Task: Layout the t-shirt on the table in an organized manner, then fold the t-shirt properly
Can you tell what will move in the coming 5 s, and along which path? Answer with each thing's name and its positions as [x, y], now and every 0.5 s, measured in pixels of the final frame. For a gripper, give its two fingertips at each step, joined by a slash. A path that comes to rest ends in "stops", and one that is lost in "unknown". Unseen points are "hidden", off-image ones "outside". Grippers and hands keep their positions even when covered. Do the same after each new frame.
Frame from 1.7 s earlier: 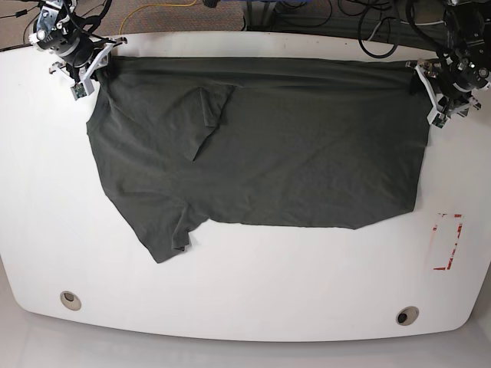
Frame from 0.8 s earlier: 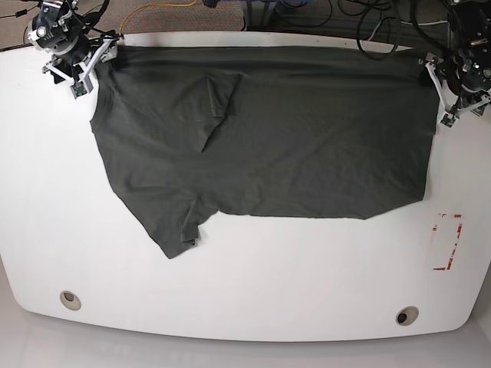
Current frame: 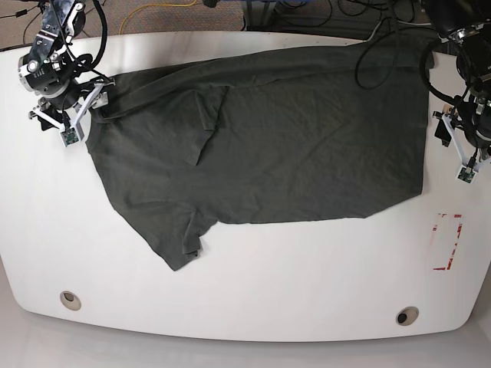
robot's left gripper: [477, 161]/[447, 147] [473, 159]/[443, 145] [431, 142]/[403, 127] [431, 138]/[402, 119] [423, 111]/[399, 95] [417, 123]/[396, 108] [427, 145]/[406, 132] [433, 145]/[411, 130] [436, 145]/[414, 129] [460, 163]/[435, 153] [478, 184]/[453, 177]
robot's right gripper: [101, 119]/[71, 128] [100, 94]/[74, 103] [100, 71]/[74, 80] [80, 94]/[54, 101] [118, 108]/[92, 114] [127, 104]/[102, 108] [129, 88]/[105, 92] [126, 91]/[100, 96] [127, 96]/[101, 102] [120, 160]/[95, 163] [120, 200]/[97, 200]

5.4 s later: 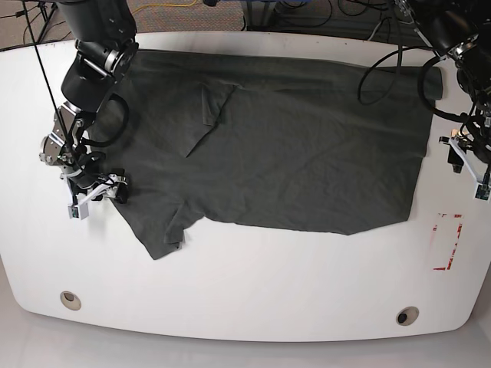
robot's left gripper: [484, 181]/[458, 175] [479, 176]/[453, 171] [465, 208]/[440, 208] [432, 224]/[410, 228] [404, 224]/[384, 229] [389, 224]/[383, 225] [395, 227]/[393, 228] [420, 221]/[416, 222] [431, 219]/[427, 218] [432, 213]/[413, 213] [405, 220]/[384, 224]
robot's right gripper: [123, 203]/[102, 199] [138, 202]/[118, 199] [132, 198]/[129, 197] [132, 197]/[128, 196] [132, 196]/[128, 195] [131, 196]/[128, 195] [126, 194]/[124, 194] [109, 199]/[107, 199] [112, 201]/[110, 202] [114, 196]/[112, 196] [116, 192]/[114, 193]

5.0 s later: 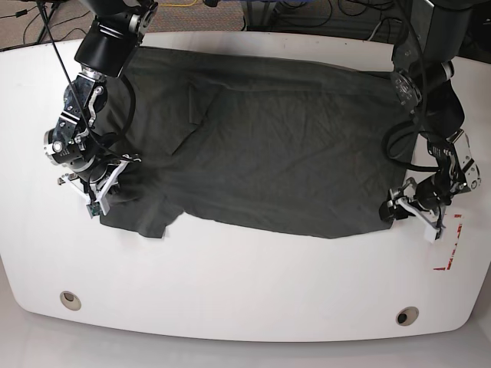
dark grey t-shirt: [247, 144] [247, 144] [245, 144] [248, 145] [250, 144] [253, 140] [260, 131] [265, 115] [266, 107] stops
robot's left gripper: [405, 220]/[384, 224] [386, 230]/[366, 233] [370, 234]/[355, 237] [363, 234]/[363, 235] [384, 235]/[383, 235] [396, 219]/[395, 218] [414, 210]/[414, 210] [424, 179]/[424, 179] [426, 151]/[425, 151] [436, 144]/[413, 134] [451, 167]/[425, 154]
robot's right gripper: [116, 192]/[114, 193] [121, 192]/[118, 192] [121, 194]/[119, 195] [121, 194]/[118, 194] [121, 196]/[118, 196] [113, 205]/[111, 206] [108, 191]/[106, 191] [114, 148]/[112, 148] [120, 135]/[113, 138] [125, 122]/[98, 128] [143, 140]/[116, 146]

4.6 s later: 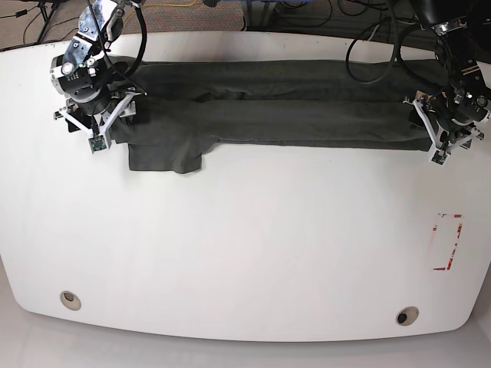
dark grey t-shirt: [266, 107] [266, 107] [266, 108] [265, 110] [254, 123] [249, 129] [253, 126] stops
robot's left gripper: [439, 144]/[414, 133] [452, 167]/[426, 154] [425, 140]/[412, 135] [408, 139]/[403, 136] [394, 153]/[389, 150] [393, 158]/[383, 152] [410, 168]/[396, 160] [406, 173]/[392, 165] stops
robot's right gripper: [128, 126]/[101, 132] [146, 143]/[119, 149] [148, 139]/[136, 141] [146, 129]/[140, 130] [124, 150]/[120, 150] [122, 166]/[93, 170] [117, 187]/[87, 186] [148, 189]/[118, 191] [156, 189]/[133, 190] [147, 185]/[146, 185] [155, 186]/[154, 186]

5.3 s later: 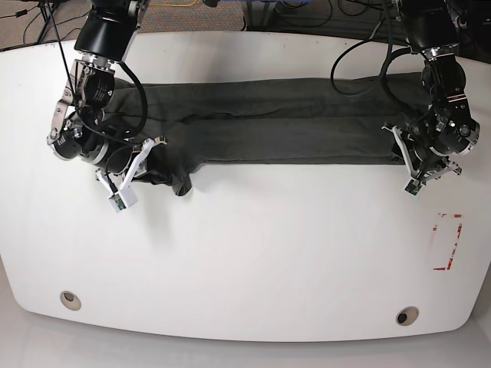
dark grey t-shirt: [255, 124] [259, 123] [259, 122] [259, 122] [259, 122] [255, 120] [255, 121] [251, 129] [247, 136] [240, 142] [236, 143]
robot's left gripper: [408, 172]/[394, 164] [407, 171]/[394, 163] [407, 165]/[393, 157] [404, 152]/[390, 143] [397, 133]/[384, 125] [397, 134]/[384, 126] [398, 137]/[384, 129] [415, 135]/[401, 128] [400, 137]/[386, 130] [397, 150]/[384, 143] [422, 163]/[405, 157]
robot's right gripper: [165, 181]/[164, 182] [193, 136]/[191, 138] [205, 102]/[184, 123] [147, 130]/[132, 137] [143, 126]/[135, 128] [139, 88]/[131, 91] [135, 104]/[127, 107] [144, 125]/[135, 128] [132, 133]/[125, 134] [119, 142]/[112, 143] [118, 142]/[111, 143]

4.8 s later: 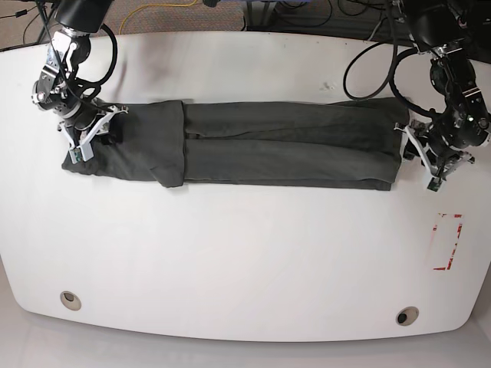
dark grey t-shirt: [236, 143] [238, 143] [239, 143] [239, 143] [238, 143] [238, 145] [217, 146] [206, 145] [196, 144] stops
robot's left gripper: [419, 166]/[405, 160] [429, 148]/[408, 144] [417, 141]/[400, 141] [400, 150]/[384, 151] [381, 155]/[371, 154] [377, 166]/[373, 164] [313, 165]/[309, 161] [272, 161]/[268, 157] [252, 161]/[248, 156] [243, 170]/[239, 166] [235, 174]/[231, 169]
robot's right gripper: [118, 142]/[111, 143] [123, 142]/[116, 143] [124, 141]/[117, 142] [124, 141]/[117, 142] [124, 141]/[117, 142] [124, 141]/[117, 142] [124, 141]/[117, 142] [124, 141]/[117, 142] [124, 141]/[117, 142] [128, 142]/[121, 143] [130, 142]/[123, 143]

